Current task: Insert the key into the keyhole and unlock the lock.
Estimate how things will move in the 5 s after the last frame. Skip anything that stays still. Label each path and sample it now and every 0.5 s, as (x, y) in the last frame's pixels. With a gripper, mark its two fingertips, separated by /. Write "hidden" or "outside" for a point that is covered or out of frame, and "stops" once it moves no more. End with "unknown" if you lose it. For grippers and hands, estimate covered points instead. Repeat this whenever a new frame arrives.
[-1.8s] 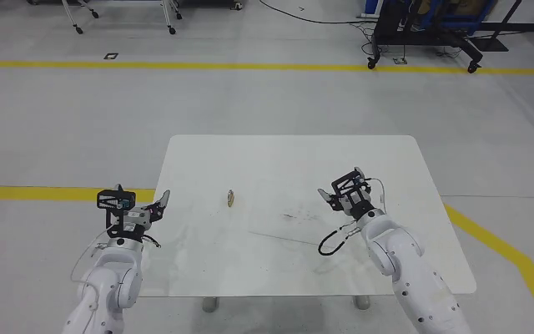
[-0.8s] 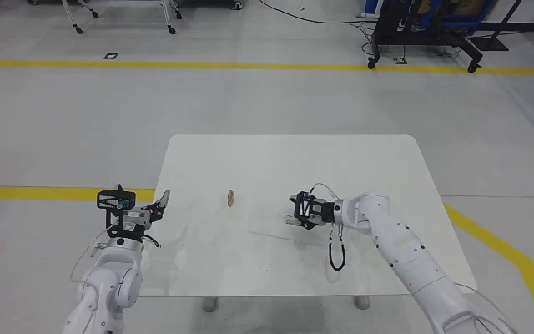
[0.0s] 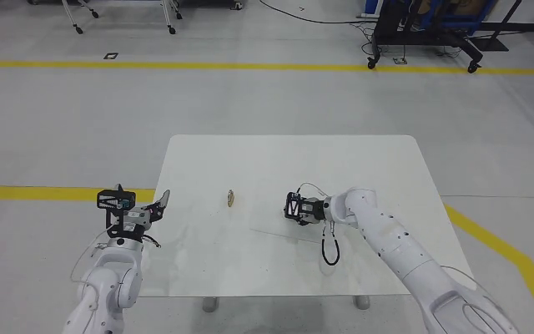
small silver key: (289, 215) (292, 204) (297, 189) (299, 190) (299, 190) (298, 189) (295, 189) (292, 188) (286, 191) (281, 193) (277, 194)
robot's left gripper: (121, 185)/(175, 191) (121, 185)/(175, 191) (121, 185)/(175, 191) (121, 185)/(175, 191) (121, 185)/(175, 191) (121, 185)/(175, 191) (146, 187)/(190, 196) (225, 200)/(225, 210) (262, 204)/(257, 210) (268, 200)/(264, 205) (274, 204)/(273, 205)
robot's right gripper: (285, 214)/(285, 213) (284, 206)/(284, 206) (295, 187)/(295, 187) (299, 187)/(299, 186) (299, 187)/(299, 186) (299, 187)/(299, 186) (299, 187)/(299, 187) (294, 183)/(294, 183) (295, 179)/(295, 179) (284, 186)/(284, 186) (277, 187)/(277, 187)

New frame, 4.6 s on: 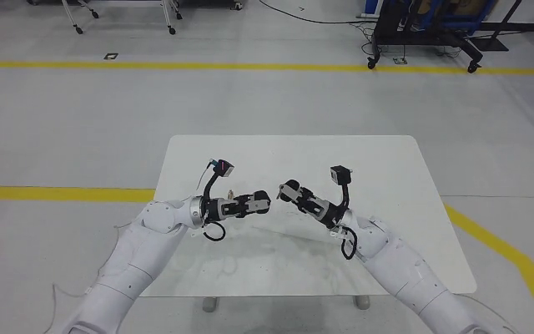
small silver key: (279, 194) (276, 194) (273, 194) (272, 195) (271, 196) (270, 197) (270, 196) (270, 195) (276, 220) (275, 233) (276, 233)
robot's left gripper: (270, 201)/(267, 204) (274, 204)/(273, 205) (272, 202)/(270, 203) (272, 202)/(271, 203) (271, 200)/(269, 201) (272, 203)/(271, 203) (272, 202)/(272, 202) (270, 202)/(270, 202) (274, 229)/(274, 229) (275, 239)/(275, 239) (274, 240)/(274, 241)
robot's right gripper: (281, 186)/(281, 186) (276, 188)/(276, 187) (276, 187)/(276, 187) (274, 188)/(274, 188) (273, 190)/(273, 189) (271, 191)/(271, 191) (271, 192)/(271, 192) (275, 199)/(276, 189) (292, 224)/(293, 201) (276, 235)/(276, 224) (277, 231)/(277, 225)

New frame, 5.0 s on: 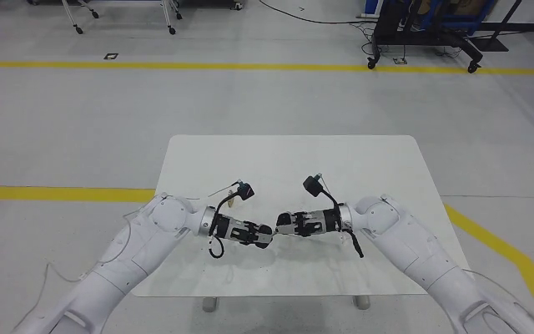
small silver key: (276, 233) (275, 234) (282, 221) (288, 213) stops
robot's left gripper: (274, 240)/(274, 241) (273, 240)/(273, 240) (270, 228)/(272, 232) (233, 197)/(238, 213) (207, 192)/(236, 220) (213, 193)/(236, 210) (226, 193)/(239, 202) (230, 193)/(238, 198) (232, 196)/(233, 196) (234, 191)/(234, 192) (238, 196)/(239, 196)
robot's right gripper: (277, 231)/(277, 225) (276, 233)/(276, 233) (278, 232)/(278, 231) (295, 212)/(295, 212) stops

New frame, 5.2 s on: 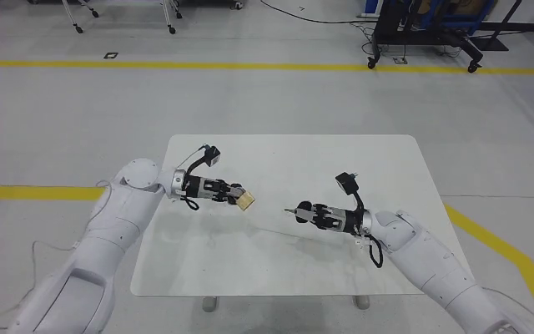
small silver key: (291, 211) (291, 204) (290, 196) (301, 172) (281, 184) (290, 191) (271, 206) (275, 201) (275, 198) (272, 196) (270, 194)
brass padlock: (243, 199) (252, 194) (260, 189) (271, 198) (270, 200) (262, 196) (262, 189) (259, 180) stops
robot's left gripper: (245, 194)/(246, 194) (254, 194)/(254, 194) (266, 187)/(266, 186) (274, 197)/(274, 196) (274, 198)/(274, 197) (272, 192)/(272, 191) (269, 181)/(269, 181) (263, 171)/(263, 170) (265, 175)/(265, 175) stops
robot's right gripper: (295, 212)/(295, 212) (293, 205)/(293, 205) (294, 197)/(294, 197) (304, 174)/(304, 175) (284, 186)/(284, 186) (292, 192)/(292, 192) (272, 209)/(272, 209) (276, 201)/(276, 201) (273, 197)/(273, 198) (269, 195)/(269, 195) (271, 193)/(271, 193)

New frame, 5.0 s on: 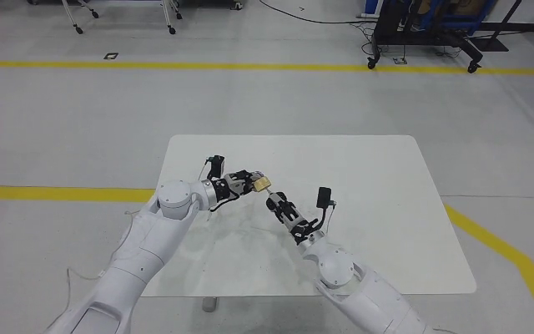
brass padlock: (260, 181) (261, 182) (261, 182) (263, 183) (265, 183) (262, 180) (266, 186) (267, 186) stops
robot's left gripper: (265, 175)/(265, 175) (266, 176)/(266, 176) (267, 177)/(267, 177) (267, 178)/(267, 178) (272, 176)/(272, 176) stops
robot's right gripper: (271, 193)/(271, 193) (270, 192)/(270, 192) (266, 191)/(266, 191) (266, 183)/(269, 199) (269, 182)/(268, 205) (278, 190)/(266, 204) (271, 190)/(265, 198) (271, 194)/(271, 194) (277, 191)/(277, 191) (279, 188)/(278, 190) (299, 177)/(287, 187)

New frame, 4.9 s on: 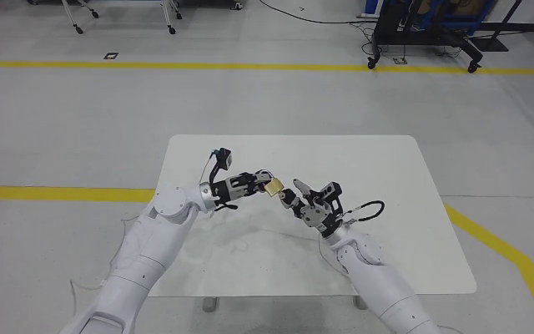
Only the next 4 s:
small silver key: (279, 193) (278, 198) (278, 198) (289, 198) (310, 202) (300, 211) (301, 215) stops
brass padlock: (271, 185) (271, 188) (272, 189) (283, 189) (303, 194) (295, 204) stops
robot's left gripper: (273, 176)/(273, 176) (274, 178)/(274, 178) (275, 182)/(276, 181) (276, 190)/(278, 178) (267, 187)/(265, 164) (267, 189)/(266, 166) (268, 190)/(267, 167) (268, 194)/(269, 171) (258, 177)/(266, 173)
robot's right gripper: (297, 178)/(282, 192) (284, 183)/(276, 194) (279, 187)/(278, 188) (286, 185)/(286, 186) (314, 194)/(314, 194) (297, 199)/(298, 200) (304, 187)/(312, 213) (323, 180)/(324, 207) (385, 165)/(372, 180)

